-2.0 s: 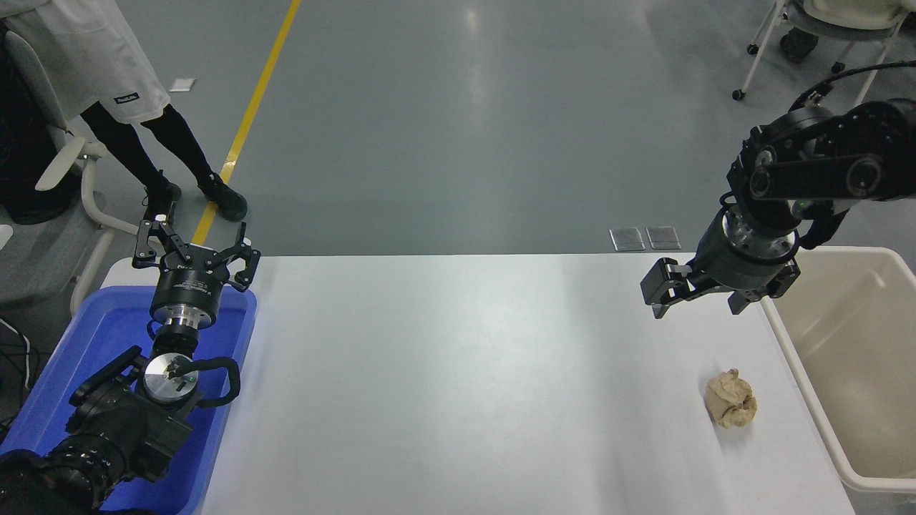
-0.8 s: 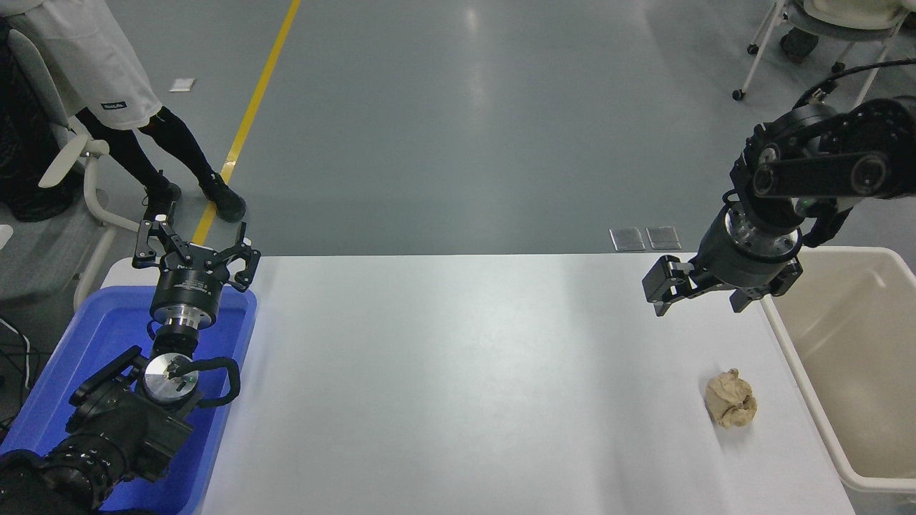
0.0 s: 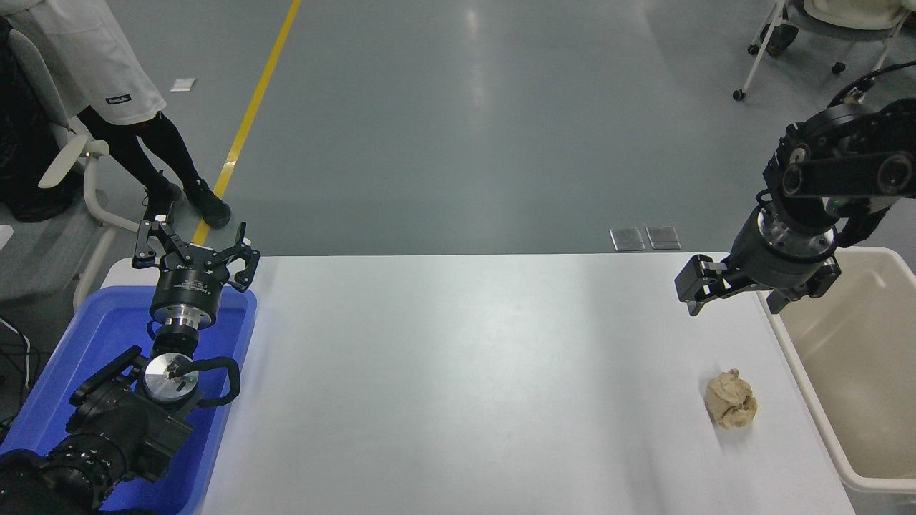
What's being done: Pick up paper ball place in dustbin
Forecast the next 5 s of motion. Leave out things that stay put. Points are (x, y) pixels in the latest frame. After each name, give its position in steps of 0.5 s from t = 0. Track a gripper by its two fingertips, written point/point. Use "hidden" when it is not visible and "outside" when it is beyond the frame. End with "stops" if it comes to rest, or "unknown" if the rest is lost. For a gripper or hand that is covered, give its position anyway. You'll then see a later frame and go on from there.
robot's right gripper: (701, 307)/(776, 307) (731, 319)/(806, 323) (731, 356)/(798, 355) (731, 382)/(796, 386) (721, 386)/(784, 393) (715, 391)/(777, 398) (708, 391)/(769, 398) (709, 391)/(769, 398) (719, 398)/(747, 403) (723, 409)/(723, 409) (732, 400)/(732, 400)

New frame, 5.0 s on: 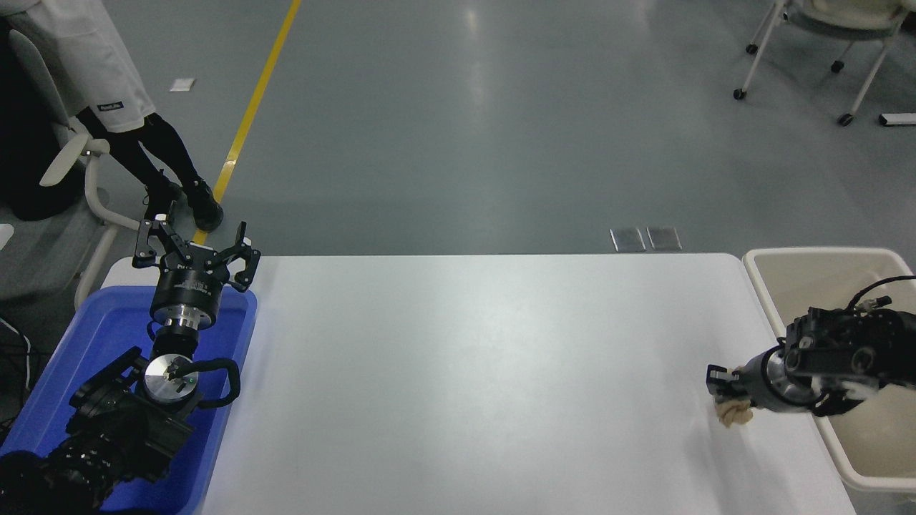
crumpled brown paper ball: (733, 401) (753, 388) (774, 330) (802, 268) (829, 256) (899, 262) hidden hidden hidden (907, 347) (896, 359)
robot's right gripper: (732, 400)/(732, 400) (751, 386)/(751, 386) (770, 332)/(770, 332) (802, 259)/(802, 259) (821, 249)/(821, 249) (906, 257)/(906, 257) outside outside outside (915, 344)/(915, 344) (892, 338)/outside

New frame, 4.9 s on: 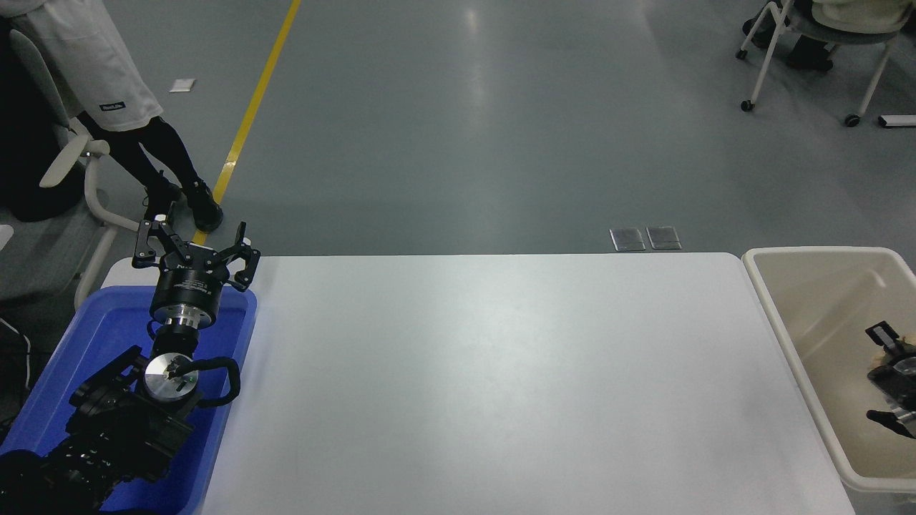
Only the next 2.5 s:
robot's right gripper: (903, 350)/outside (907, 335)/outside (910, 327)/outside (906, 280)/(908, 338) (856, 207)/(828, 261) (757, 180)/(717, 224)

